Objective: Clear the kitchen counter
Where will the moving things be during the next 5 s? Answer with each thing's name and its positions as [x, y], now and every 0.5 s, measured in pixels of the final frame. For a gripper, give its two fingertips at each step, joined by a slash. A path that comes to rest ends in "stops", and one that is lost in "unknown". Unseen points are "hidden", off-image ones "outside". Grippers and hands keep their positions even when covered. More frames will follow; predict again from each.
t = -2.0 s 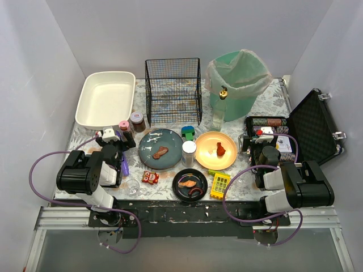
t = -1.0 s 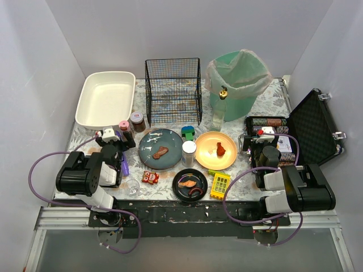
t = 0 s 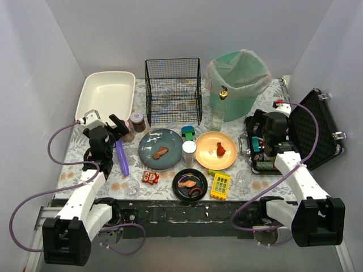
robot's left gripper: [107, 129]/[123, 120] [105, 137]/[121, 127] [109, 139]/[125, 129] [111, 138]/[127, 129] [112, 138]/[128, 129] [119, 133]/[134, 126] [143, 107]/[160, 105] [190, 124]/[207, 130] [208, 116]/[225, 125] [213, 107]/[229, 117] [213, 108]/[229, 117]
robot's right gripper: [252, 123]/[270, 130] [250, 128]/[267, 135] [248, 127]/[265, 134] [244, 125]/[260, 131] [236, 126]/[251, 130] [227, 119]/[244, 120] [235, 127]/[253, 131] [245, 125]/[264, 130] [251, 122]/[271, 129] [253, 123]/[273, 129] [254, 124]/[274, 130]

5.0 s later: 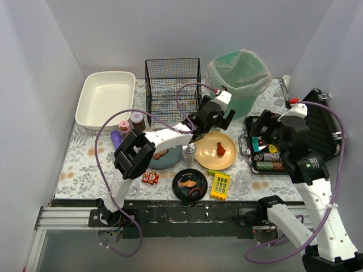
glass bottle with gold spout: [220, 111] [220, 111] [220, 111] [220, 111] [220, 111] [220, 111] [220, 111] [220, 110] [216, 109] [217, 106] [218, 102]
robot's left gripper: [213, 108]/[229, 117] [217, 103]/[227, 108] [219, 101]/[230, 106] [218, 102]/[230, 108] [218, 103]/[230, 109] [218, 104]/[230, 108] [211, 109]/[228, 115] [210, 107]/[228, 112] [214, 106]/[226, 109] [215, 106]/[225, 108] [219, 102]/[229, 106]

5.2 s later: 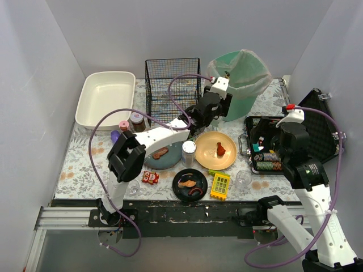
glass bottle with gold spout: [219, 100] [192, 63] [187, 60] [187, 68] [187, 76] [186, 82] stops
robot's left gripper: [218, 96]/[228, 100] [188, 54]/[199, 55] [184, 57]/[195, 58] [186, 63]/[196, 65] [185, 75]/[195, 76] [184, 82]/[194, 84] [181, 83]/[198, 86] [171, 86]/[190, 86] [186, 142]/[204, 144] [182, 148]/[202, 150] [180, 153]/[198, 155]

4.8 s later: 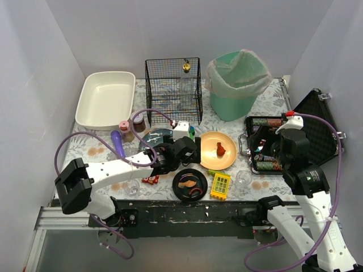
clear jar with silver lid: [189, 154] [189, 154] [189, 154] hidden [164, 97] [166, 86] [170, 85] [171, 90] [171, 94] stops
robot's left gripper: [180, 151]/[200, 153] [182, 150]/[199, 152] [185, 151]/[197, 152] [184, 132]/[196, 134] [158, 87]/[170, 86] [163, 77]/[174, 77] [168, 82]/[178, 82] [168, 86]/[179, 87] [166, 90]/[179, 90] [157, 93]/[175, 94] [126, 104]/[145, 99]

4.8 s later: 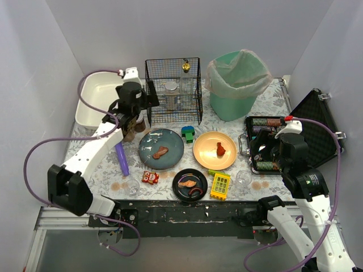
spice jar with pink lid: [127, 131] [127, 131] [127, 129] [126, 125] [124, 120] [136, 95] [148, 83] [156, 90] [158, 97] stops
robot's left gripper: [137, 98]/[156, 94] [123, 122]/[141, 116] [115, 128]/[131, 122] [121, 130]/[130, 126] [120, 125]/[128, 122] [126, 79]/[134, 77] [144, 81]/[152, 80] [153, 87]/[161, 87] [154, 91]/[163, 92] [150, 92]/[163, 92] [123, 103]/[140, 95]

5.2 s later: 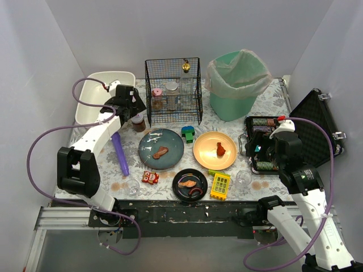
brown jar with white lid: [138, 122] [138, 122] [138, 122] [136, 122] [130, 117] [133, 111] [143, 105] [156, 106] [161, 107] [160, 107] [160, 111]
robot's left gripper: [125, 116]/[141, 107] [129, 124]/[143, 113] [130, 125]/[144, 114] [132, 122]/[142, 115] [126, 122]/[136, 114] [120, 106]/[132, 99] [139, 100]/[150, 96] [156, 101]/[168, 99] [157, 96]/[168, 95] [154, 102]/[166, 101] [155, 106]/[166, 105]

